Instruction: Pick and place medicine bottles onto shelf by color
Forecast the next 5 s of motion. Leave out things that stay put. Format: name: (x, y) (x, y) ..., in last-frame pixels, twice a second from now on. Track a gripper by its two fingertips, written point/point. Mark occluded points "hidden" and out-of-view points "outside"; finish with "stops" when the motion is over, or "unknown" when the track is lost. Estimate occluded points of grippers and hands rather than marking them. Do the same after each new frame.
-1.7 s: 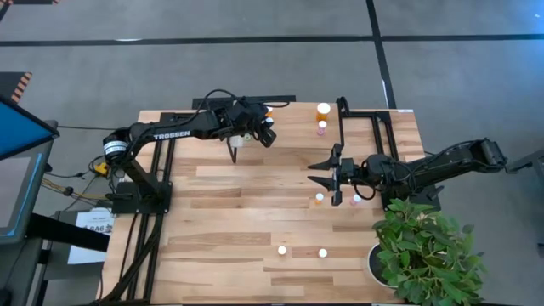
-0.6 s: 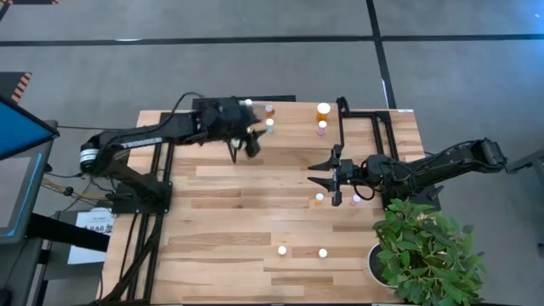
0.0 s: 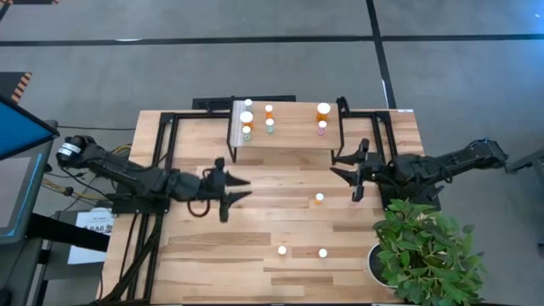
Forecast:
robot's right gripper: (330, 169)/(331, 159) (334, 180)/(334, 170) (331, 183)/(333, 174) (356, 185)/(360, 177) (360, 185)/(367, 177) (355, 192)/(363, 184) (354, 197)/(362, 189) (355, 204)/(362, 194) (353, 204)/(358, 196) (352, 203)/(355, 197) (328, 177)/(330, 171)

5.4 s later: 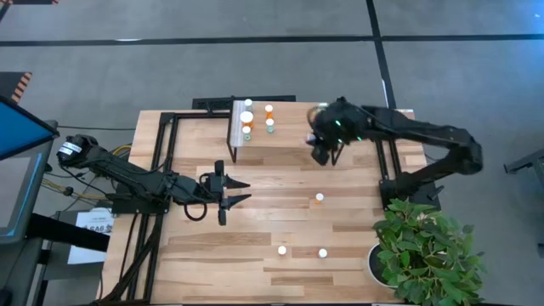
pink medicine bottle with white cap: (311, 141) hidden hidden hidden hidden (297, 113) stops
robot's left gripper: (250, 186)/(251, 194) (250, 187)/(251, 195) (250, 188)/(251, 196) (250, 187)/(251, 195) (250, 187)/(251, 195) (250, 188)/(251, 196) (250, 188)/(251, 196) (251, 188)/(251, 196) (250, 188)/(251, 196) (250, 191)/(250, 199) (258, 219)/(256, 227)
robot's right gripper: (308, 143)/(311, 137) (298, 116)/(302, 111) (297, 116)/(300, 111) (295, 117)/(300, 110) (297, 115)/(303, 107) (304, 134)/(308, 125) (301, 185)/(301, 174) (285, 204)/(284, 192) (279, 205)/(278, 193) (279, 205)/(278, 193) (298, 192)/(298, 182)

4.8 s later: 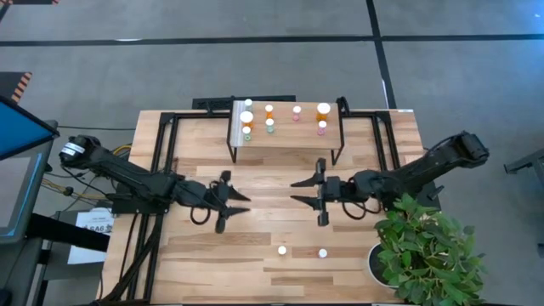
orange medicine bottle with white cap: (281, 251) (281, 251) (281, 251) (281, 251) (281, 251) (281, 251) (281, 251) (281, 250) (288, 226) (293, 177) (296, 138)
robot's left gripper: (251, 201)/(250, 209) (272, 225)/(269, 236) (279, 232)/(274, 247) (285, 242)/(278, 257) (282, 244)/(276, 259) (285, 244)/(280, 259) (287, 241)/(282, 256) (285, 247)/(282, 255) (289, 236)/(288, 241) (295, 169)/(297, 174) (296, 131)/(298, 135)
robot's right gripper: (290, 197)/(290, 186) (313, 174)/(316, 166) (335, 168)/(336, 163) (333, 172)/(335, 166) (340, 168)/(342, 163) stops

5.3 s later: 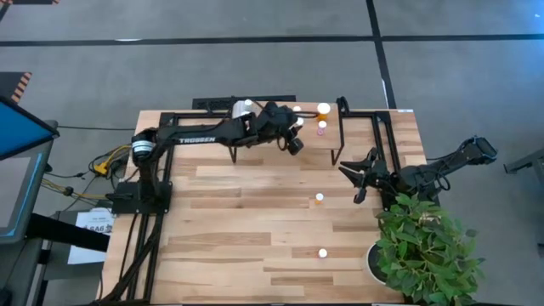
robot's left gripper: (297, 123)/(300, 127) (297, 121)/(301, 125) (295, 121)/(298, 125) (294, 121)/(299, 127) (296, 118)/(301, 125) (299, 115)/(304, 122) (301, 145)/(304, 155) (305, 207)/(304, 218) (307, 196)/(309, 214) (317, 193)/(320, 209) (317, 191)/(321, 206)

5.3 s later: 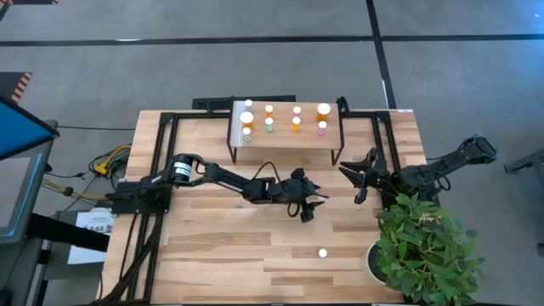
orange medicine bottle with white cap: (319, 199) (318, 198) (318, 198) (317, 195) (313, 189) (295, 170) (277, 151) (267, 138) stops
robot's left gripper: (320, 189)/(323, 202) (319, 190)/(322, 203) (320, 193)/(322, 202) (320, 195)/(321, 200) (315, 183)/(316, 189) (278, 150)/(281, 154) (265, 140)/(269, 144) (265, 132)/(268, 136) stops

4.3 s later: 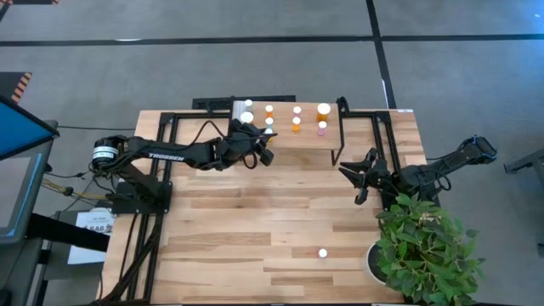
robot's left gripper: (266, 130)/(270, 134) (266, 130)/(271, 134) (267, 125)/(274, 132) (281, 134)/(285, 145) (260, 180)/(261, 192) (266, 205)/(265, 216) (297, 233)/(295, 245) (290, 217)/(288, 230) (270, 202)/(268, 216) (256, 192)/(255, 205) (257, 192)/(256, 205)
robot's right gripper: (338, 169)/(340, 164) (338, 169)/(340, 164) (338, 169)/(340, 164) (337, 171)/(339, 165) (334, 187)/(334, 181) (321, 199)/(321, 193) (318, 198)/(318, 192) (323, 237)/(317, 223) (328, 252)/(318, 237) (329, 254)/(318, 241) (326, 259)/(314, 246)

